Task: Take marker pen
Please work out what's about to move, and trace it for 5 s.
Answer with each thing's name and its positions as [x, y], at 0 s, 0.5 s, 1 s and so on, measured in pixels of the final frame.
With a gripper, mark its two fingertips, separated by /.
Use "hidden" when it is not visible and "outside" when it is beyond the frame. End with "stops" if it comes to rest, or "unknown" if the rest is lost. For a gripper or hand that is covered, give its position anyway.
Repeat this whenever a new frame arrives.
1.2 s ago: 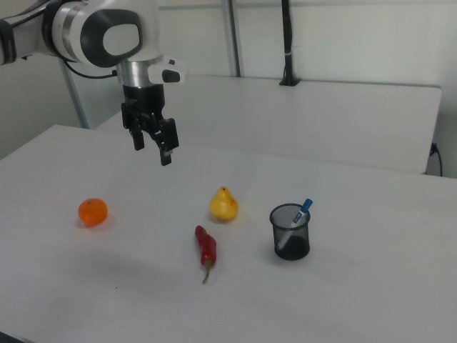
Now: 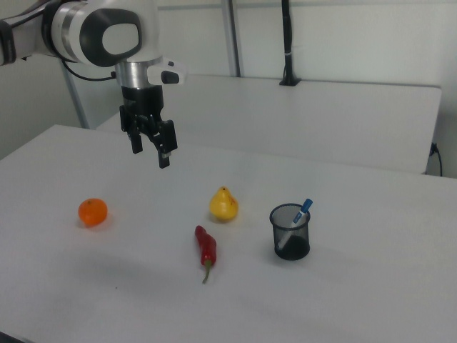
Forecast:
blue and white marker pen: [294, 225] [294, 225] [294, 225] [294, 225] [294, 225] [294, 225] [294, 225] [294, 225] [293, 225] [294, 221] [299, 209]
black robot gripper: [138, 152]/[164, 167] [145, 155]/[171, 168] [168, 158]/[194, 171] [201, 160]/[226, 176] [233, 163]/[259, 181] [261, 174]/[282, 190] [285, 189]/[300, 202] [300, 198]/[309, 207] [302, 200]/[308, 206] [306, 198]/[310, 201] [312, 185]/[316, 188]

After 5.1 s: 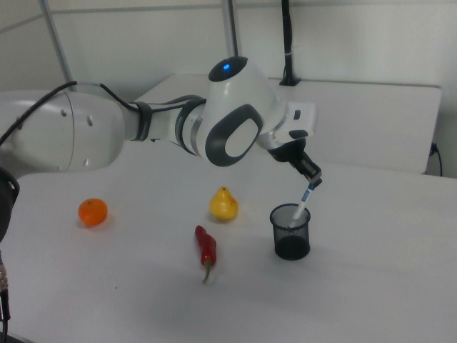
blue and white marker pen: [301, 207] [260, 200] [219, 194] [178, 192] [144, 208] [140, 224] [136, 239] [133, 252] stops
black robot gripper: [313, 182]/[317, 185] [274, 177]/[278, 180] [235, 172]/[238, 174] [195, 171]/[199, 173] [159, 188]/[163, 190] [151, 199]/[163, 204] [143, 211]/[162, 217] [140, 214]/[165, 223] [157, 185]/[183, 197] [174, 157]/[200, 172] [163, 143]/[190, 158]

